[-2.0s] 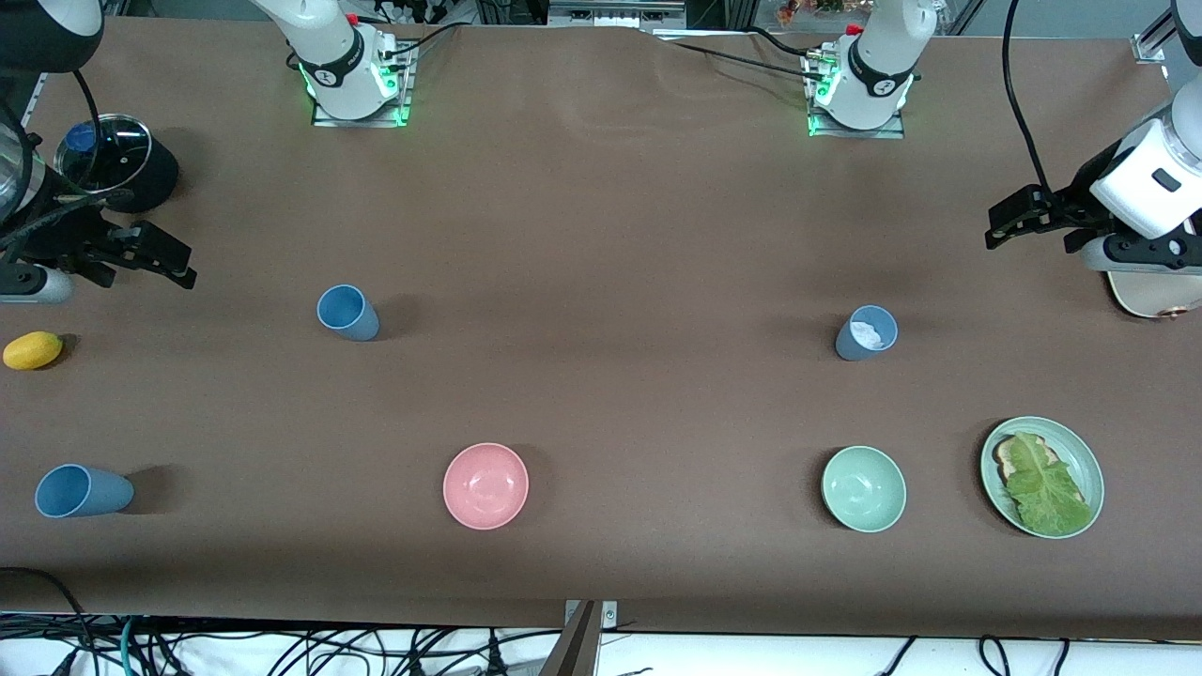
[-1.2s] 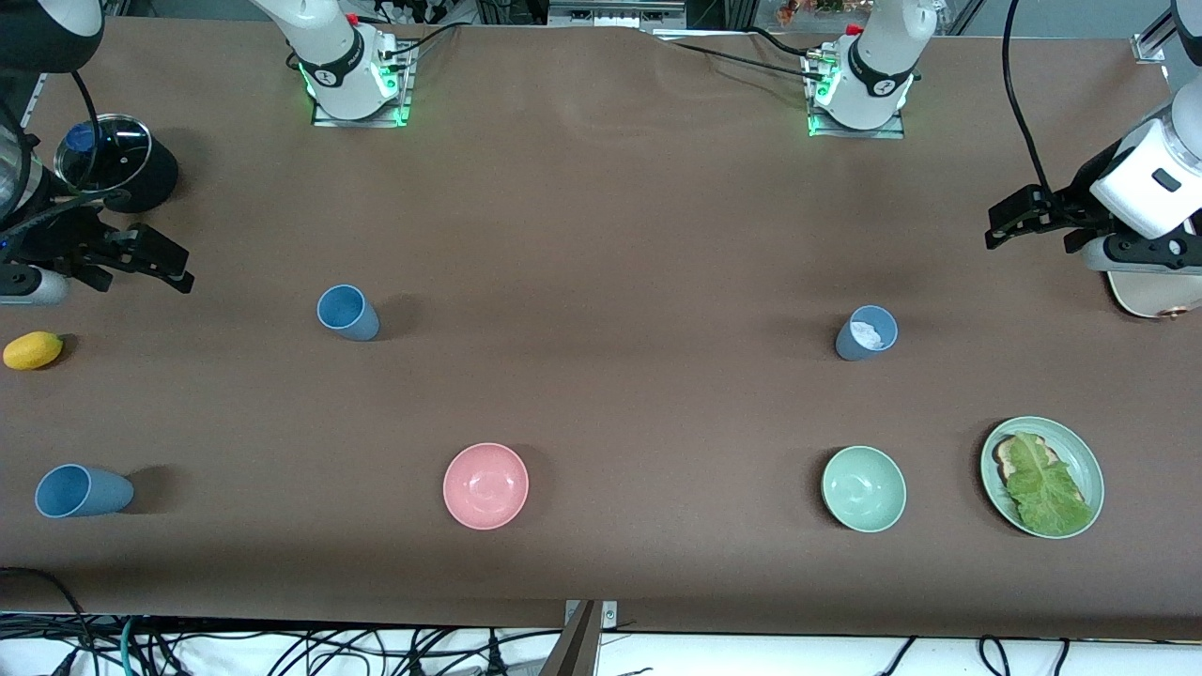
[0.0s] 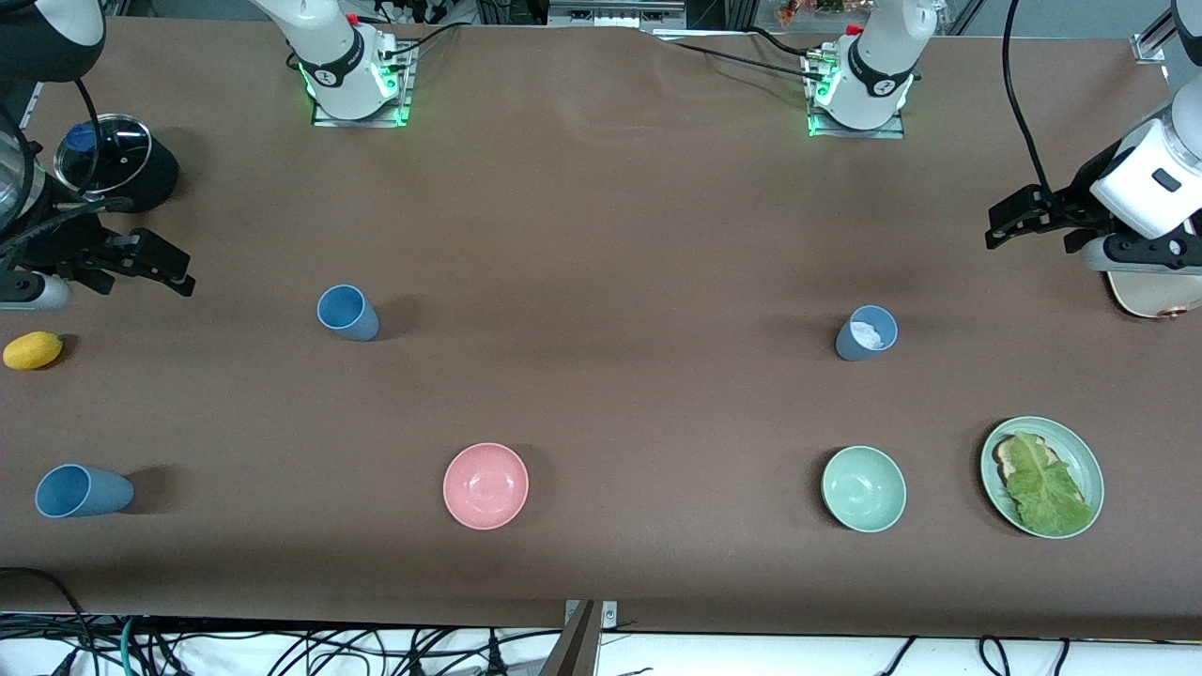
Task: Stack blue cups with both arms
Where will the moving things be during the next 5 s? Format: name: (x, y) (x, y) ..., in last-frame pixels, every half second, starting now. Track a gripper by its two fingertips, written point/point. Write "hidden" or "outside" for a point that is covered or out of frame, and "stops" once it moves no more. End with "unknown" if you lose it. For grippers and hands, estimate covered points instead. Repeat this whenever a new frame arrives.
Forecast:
blue cup with white inside: (866, 332) (866, 332) (866, 332) (866, 332) (866, 332) (866, 332) (866, 332) (866, 332) (866, 332) (822, 324) (707, 304)
robot's left gripper: (990, 241)/(1063, 245) (990, 241)/(1063, 245) (990, 241)/(1063, 245) (990, 241)/(1063, 245) (985, 240)/(1057, 244) (954, 262)/(1020, 265) (922, 320)/(981, 325) (874, 327)/(923, 336) (880, 332)/(891, 334) (846, 330)/(847, 330) (726, 302)/(726, 302)
robot's right gripper: (114, 287)/(188, 289) (114, 287)/(188, 289) (114, 287)/(188, 289) (111, 288)/(185, 290) (100, 307)/(174, 312) (115, 312)/(189, 316) (136, 318)/(208, 317) (196, 311)/(258, 298) (257, 327)/(311, 315) (274, 328)/(326, 317) (289, 326)/(332, 317)

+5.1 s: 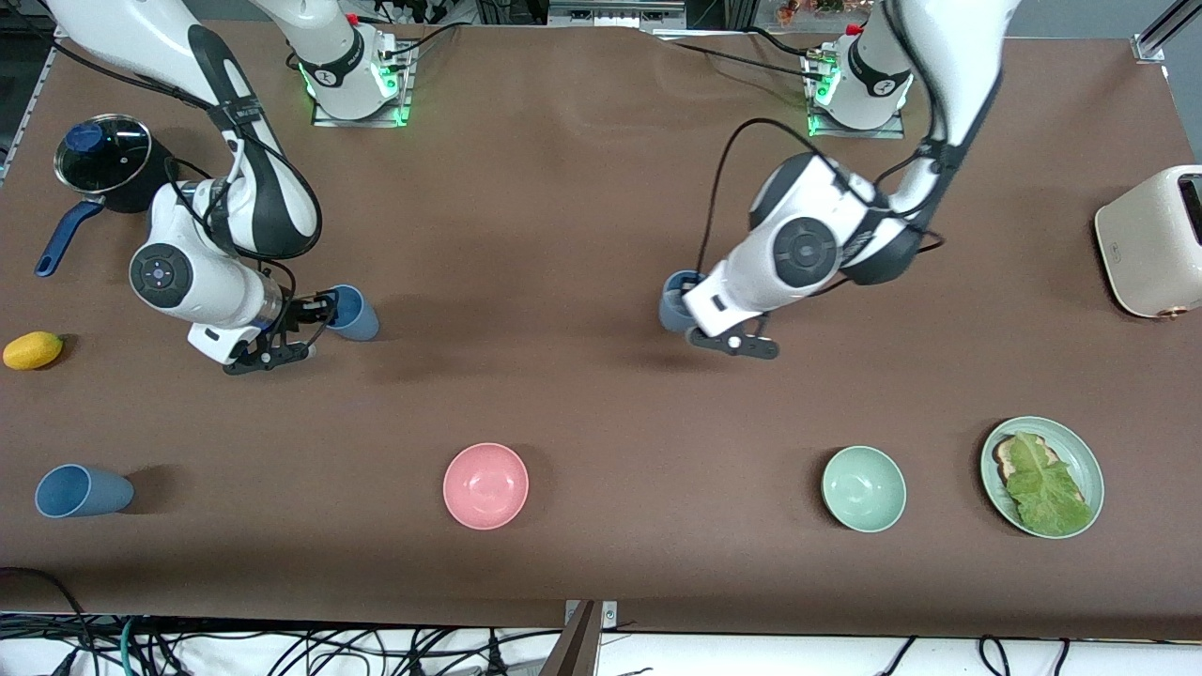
blue cup: (347, 312) (349, 315) (385, 315) (491, 286) (594, 257) (637, 254) (635, 258) (634, 266) (634, 278) (633, 291) (633, 298)
blue cup with white inside: (686, 300) (636, 311) stops
robot's left gripper: (707, 303)/(707, 303) (651, 311)/(653, 311) (649, 319)/(687, 325) (753, 319)/(811, 328) (863, 320)/(926, 333) (964, 298)/(1036, 312) (990, 274)/(1064, 285) stops
robot's right gripper: (294, 326)/(330, 318) (322, 321)/(325, 320) (351, 322)/(354, 321) (442, 306)/(446, 306) (606, 230)/(610, 230) (609, 248)/(612, 248) (612, 247)/(615, 247) (607, 255)/(610, 256) (605, 270)/(608, 271) (609, 282)/(612, 282) (604, 290)/(618, 291)

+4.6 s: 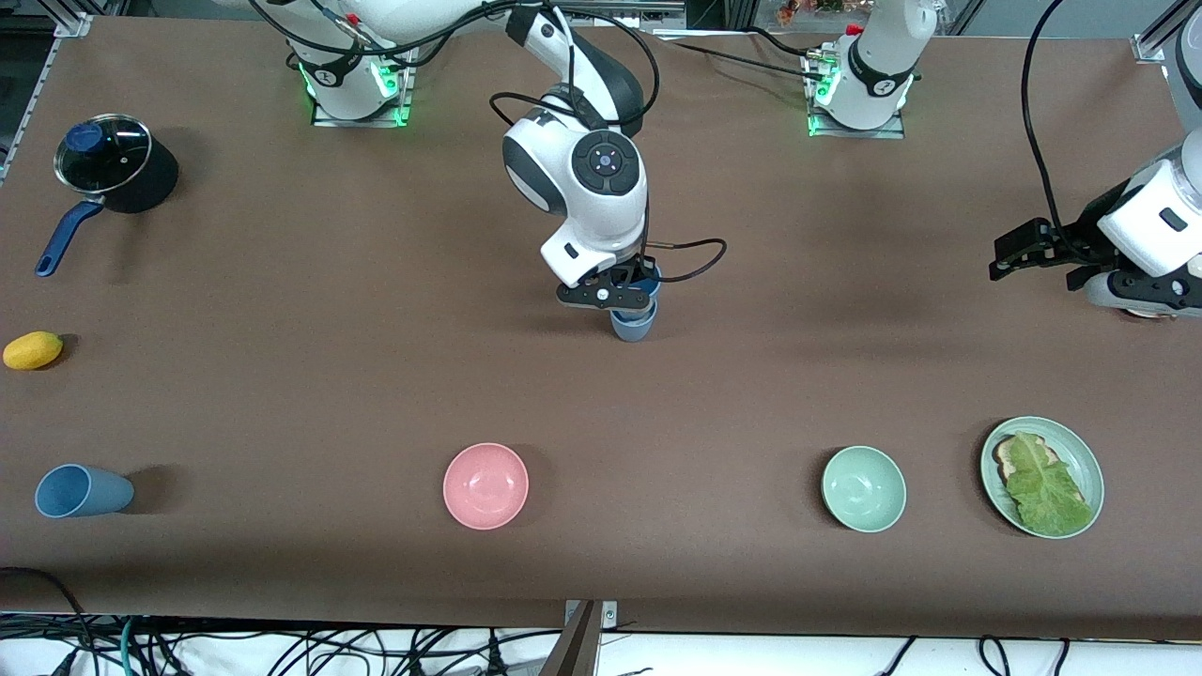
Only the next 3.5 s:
robot's right gripper: (609, 283)/(612, 284) (601, 290)/(621, 292) (517, 327)/(575, 334) (336, 326)/(403, 328) (223, 277)/(294, 277) (186, 250)/(257, 251) (176, 252)/(247, 252) (166, 250)/(238, 252)

